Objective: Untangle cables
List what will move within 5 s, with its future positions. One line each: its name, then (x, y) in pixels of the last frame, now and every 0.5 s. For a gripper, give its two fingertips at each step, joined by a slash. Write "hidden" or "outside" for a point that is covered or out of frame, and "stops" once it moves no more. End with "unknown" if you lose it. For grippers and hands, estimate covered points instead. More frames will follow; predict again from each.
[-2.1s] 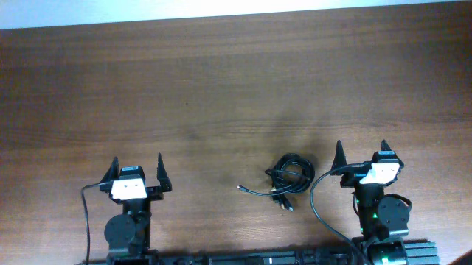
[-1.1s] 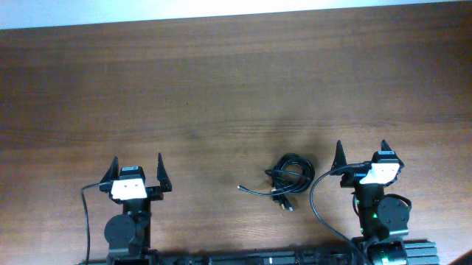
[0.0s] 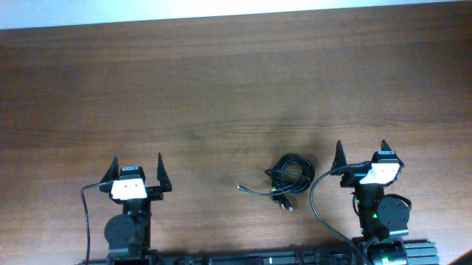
robot's left gripper: (118, 158)/(159, 154) (119, 158)/(159, 155) (119, 160)/(160, 157) (119, 154)/(160, 152) (120, 145)/(160, 143) (135, 130)/(173, 132) (191, 127)/(221, 142) (229, 134)/(251, 154) (260, 146)/(277, 169) (275, 150)/(292, 175) (277, 141)/(297, 166)

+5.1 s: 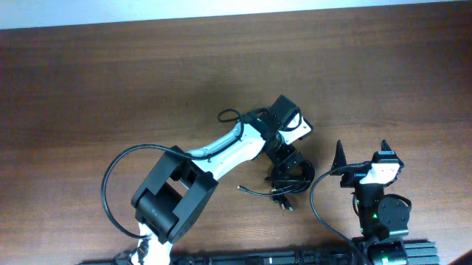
tangled black cable bundle: (289, 177) (295, 171) (292, 153) (251, 114) (231, 117) (217, 114) (221, 103) (235, 115) (248, 125) (258, 128) (263, 129)
robot's left gripper: (277, 139)/(297, 164) (281, 136)/(300, 161) (280, 114)/(302, 138) (214, 100)/(241, 107) (223, 106)/(224, 106) (193, 84)/(194, 84) (217, 86)/(218, 86) (231, 90)/(231, 90) (252, 96)/(253, 97) (268, 103)/(268, 104) (280, 103)/(280, 104)
robot's right gripper: (340, 142)/(380, 141) (340, 142)/(380, 141) (340, 142)/(380, 141) (340, 142)/(380, 141) (340, 142)/(380, 141) (340, 142)/(380, 141) (334, 142)/(374, 139) (326, 149)/(365, 138) (324, 139)/(363, 123) (308, 157)/(334, 126) (304, 145)/(322, 121)

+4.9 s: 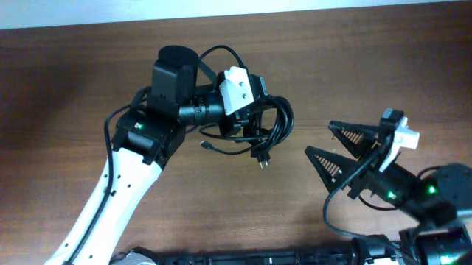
tangled black cable bundle: (260, 128) (275, 135) (277, 132) (280, 140) (277, 145) (276, 139) (277, 130) (277, 131) (277, 139) (276, 146) (278, 150)
robot's left gripper: (272, 101)/(273, 102) (290, 106)/(290, 107) (287, 104)/(288, 106) (284, 111)/(284, 112) (281, 126)/(281, 127) (272, 124)/(272, 125) (268, 91)/(268, 92) (279, 102)/(279, 103) (285, 117)/(285, 118) (278, 123)/(278, 124) (283, 131)/(283, 132)
robot's right gripper: (307, 147)/(327, 124) (300, 138)/(311, 124) (296, 133)/(303, 125) (301, 130)/(308, 126) (303, 129)/(311, 126) (305, 127)/(315, 123) (301, 139)/(315, 127) (304, 135)/(318, 125) (296, 146)/(305, 128) (297, 143)/(312, 124) (295, 148)/(306, 128)

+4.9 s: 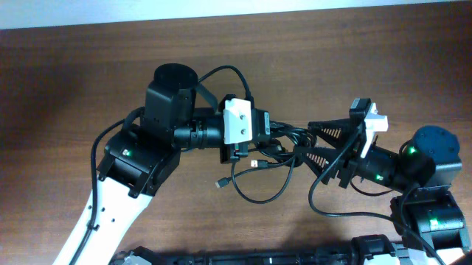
tangled black cable bundle: (277, 150) (279, 150) (283, 135) (280, 138) (275, 146) (277, 151) (277, 153) (278, 154) (278, 153) (254, 107) (239, 87)
robot's left gripper: (282, 130)/(282, 132) (284, 130)/(284, 132) (261, 85)/(277, 137) (219, 82)/(242, 132) (232, 99)/(237, 155) (242, 104)/(240, 154) (249, 123)/(247, 148) (253, 133)/(252, 148) (254, 140)/(254, 141) (236, 92)/(237, 93) (223, 80)/(224, 80)
robot's right gripper: (295, 147)/(308, 126) (298, 143)/(298, 142) (302, 131)/(303, 131) (303, 132)/(303, 132) (301, 145)/(301, 145) (301, 149)/(301, 148) (301, 150)/(301, 150) (301, 152)/(301, 152) (300, 157)/(301, 146) (293, 154)/(298, 113) (288, 120)/(293, 102)

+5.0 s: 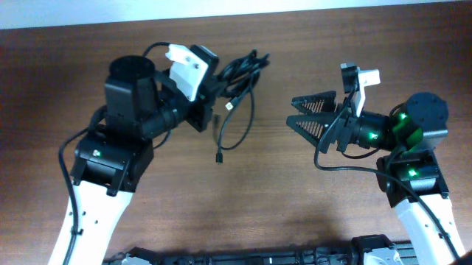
tangled black cable bundle: (239, 87) (261, 92) (283, 98) (303, 103) (297, 102) (291, 101) (285, 99) (271, 88) (256, 76) (253, 72) (271, 81)
robot's left gripper: (223, 80)/(224, 80) (266, 92)/(267, 93) (282, 95)/(282, 96) (285, 100)/(286, 100) (286, 100)/(286, 101) (274, 91)/(274, 92) (253, 83)/(253, 84) (234, 73)/(234, 74) (221, 65)/(222, 65) (228, 66)/(228, 66) (249, 78)/(250, 79)
robot's right gripper: (288, 120)/(293, 102) (291, 113)/(293, 100) (292, 107)/(294, 97) (294, 101)/(296, 90) (296, 93)/(296, 93) (294, 97)/(294, 97) (293, 102)/(293, 102) (293, 106)/(293, 106) (294, 118)/(292, 103) (291, 114)/(290, 98) (290, 111)/(289, 96)

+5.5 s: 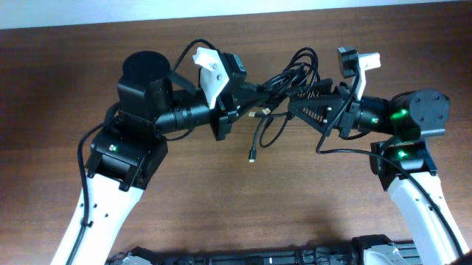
tangled black cable bundle: (288, 90) (296, 95) (297, 93) (302, 93) (294, 89) (275, 81) (265, 81) (265, 87) (265, 94) (267, 98) (268, 100)
robot's left gripper: (266, 93)/(267, 93) (275, 101)/(275, 102) (275, 101)/(275, 102) (287, 107)/(287, 108) (274, 88)/(275, 89) (240, 64)/(240, 64) (226, 56)/(226, 57) (214, 64)/(214, 64) (241, 85)/(242, 86) (249, 85)/(250, 86) (263, 97)/(264, 98)
robot's right gripper: (289, 105)/(288, 92) (289, 101)/(289, 93) (290, 96)/(290, 88) (291, 89)/(291, 87) (291, 90)/(291, 90) (289, 98)/(289, 98) (289, 120)/(285, 109) (290, 124)/(283, 106) (290, 99)/(290, 83) (285, 89)/(289, 76) (286, 112)/(285, 81)

